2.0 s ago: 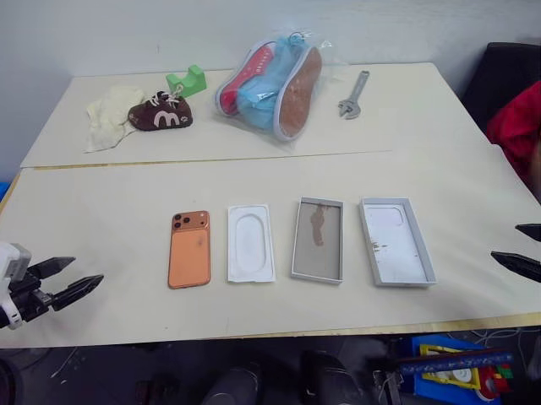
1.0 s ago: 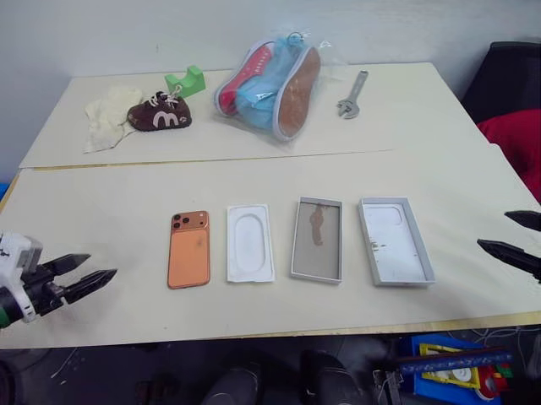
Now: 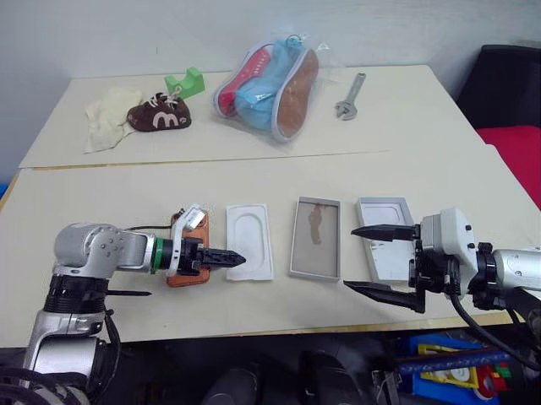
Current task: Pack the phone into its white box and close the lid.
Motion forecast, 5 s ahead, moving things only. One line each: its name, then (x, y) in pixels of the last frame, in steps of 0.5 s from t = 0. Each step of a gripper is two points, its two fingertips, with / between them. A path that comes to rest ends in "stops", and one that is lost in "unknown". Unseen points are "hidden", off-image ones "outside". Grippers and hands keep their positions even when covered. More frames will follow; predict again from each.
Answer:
orange phone: (189, 250) (194, 247) (183, 251) (183, 251) (186, 249) (191, 248) (190, 248) (186, 249) (182, 251) (180, 252) (174, 256)
white insert tray: (250, 243) (261, 235) (231, 246) (259, 242) (287, 245) (311, 257) (317, 261) (316, 260) (317, 257) (317, 252) (312, 252)
box base with grey interior: (315, 240) (320, 240) (310, 240) (309, 258) (314, 261) (319, 262) (320, 262) (318, 261) (318, 259) (317, 253) (312, 254)
white box lid with phone picture: (392, 240) (396, 242) (387, 239) (387, 239) (390, 239) (393, 240) (392, 240) (388, 239) (386, 237) (383, 236) (379, 234)
left gripper: (246, 260)/(239, 262) (245, 248)/(240, 251) (211, 256)/(207, 258) (236, 252)/(232, 253) (265, 254)/(262, 256) (290, 265)/(286, 267) (301, 261)/(294, 264) (285, 254)/(280, 273) (257, 251)/(260, 293) (243, 253)/(248, 291) (168, 271)/(165, 281)
right gripper: (351, 232)/(343, 282) (350, 240)/(341, 289) (315, 262)/(313, 289) (312, 297)/(312, 303) (334, 278)/(336, 321) (355, 261)/(349, 313) (350, 256)/(342, 307) (333, 241)/(327, 272) (312, 228)/(312, 231) (299, 255)/(299, 259) (251, 256)/(251, 259)

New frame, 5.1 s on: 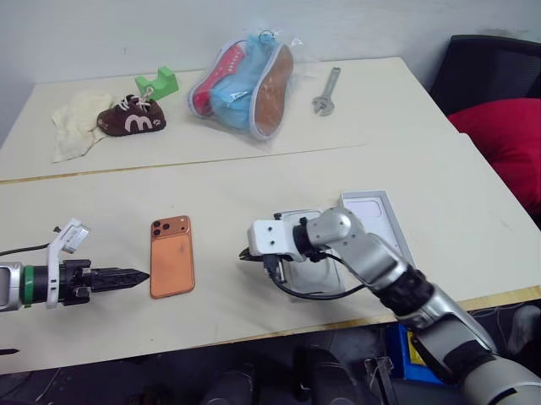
orange phone: (172, 256) (185, 257) (194, 253) (198, 253) (277, 244) (320, 246) (325, 249) stops
white insert tray: (311, 252) (320, 254) (322, 257) (314, 259) (317, 254) (321, 252) (325, 253) stops
box base with grey interior: (311, 254) (320, 256) (322, 259) (314, 261) (317, 256) (321, 254) (325, 254) stops
white box lid with phone picture: (378, 234) (384, 237) (386, 242) (379, 239) (383, 237) (384, 237) (386, 238) (387, 239) (385, 238) (383, 237) (378, 236)
left gripper: (150, 275)/(145, 278) (187, 266)/(177, 271) (212, 262)/(205, 267) (215, 269)/(209, 273) (292, 266)/(286, 270) (335, 270)/(329, 274) (339, 278)/(334, 281) (343, 285)/(338, 289) (292, 251)/(289, 280) (269, 225)/(268, 272) (269, 223)/(270, 269)
right gripper: (239, 255)/(239, 258) (218, 260)/(218, 263) (216, 260)/(216, 263) (252, 246)/(252, 252) (338, 232)/(329, 261) (368, 233)/(352, 272) (366, 231)/(349, 270) (365, 230)/(347, 267) (359, 242)/(344, 254) (356, 240)/(343, 241) (359, 232)/(347, 236)

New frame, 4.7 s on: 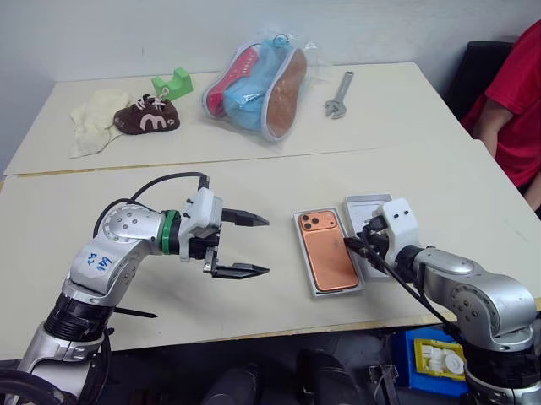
box base with grey interior: (328, 253) (329, 251) (329, 250) (331, 250) (331, 250) (329, 250) (326, 250) (328, 250) (333, 250) (335, 249) (345, 249)
white box lid with phone picture: (380, 237) (377, 236) (376, 235) (377, 235) (379, 232) (338, 217) (293, 224) (300, 239) (318, 251) (330, 254) (340, 251)
left gripper: (270, 223)/(270, 270) (268, 223)/(270, 268) (268, 223)/(270, 266) (268, 223)/(270, 266) (270, 219)/(273, 263) (265, 214)/(270, 256) (251, 213)/(258, 246) (269, 221)/(272, 237) (292, 228)/(292, 230) (303, 222)/(303, 225) (309, 242)/(308, 246)
right gripper: (357, 235)/(344, 240) (360, 230)/(348, 234) (361, 232)/(350, 236) (364, 237)/(354, 240) (364, 241)/(358, 244) (330, 227)/(325, 229) (292, 232)/(288, 233) (301, 244)/(296, 243) (330, 251)/(326, 248) (346, 289)/(342, 297) (339, 305)/(338, 308)

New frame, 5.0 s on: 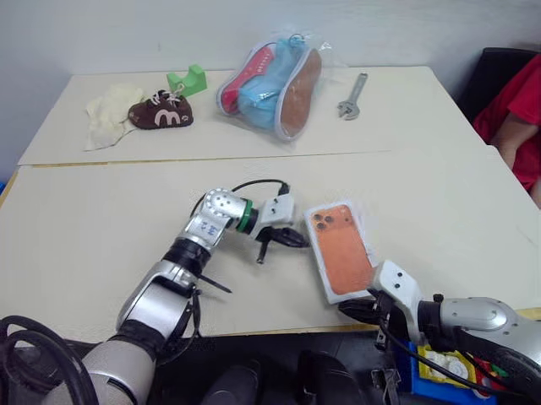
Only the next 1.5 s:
box base with grey interior: (345, 249) (348, 249) (340, 250) (331, 251)
left gripper: (309, 242)/(308, 246) (307, 236)/(306, 239) (255, 238)/(254, 249) (204, 240)/(202, 260)
right gripper: (339, 305)/(338, 308) (341, 275)/(341, 278) (378, 256)/(374, 271) (415, 237)/(408, 263)

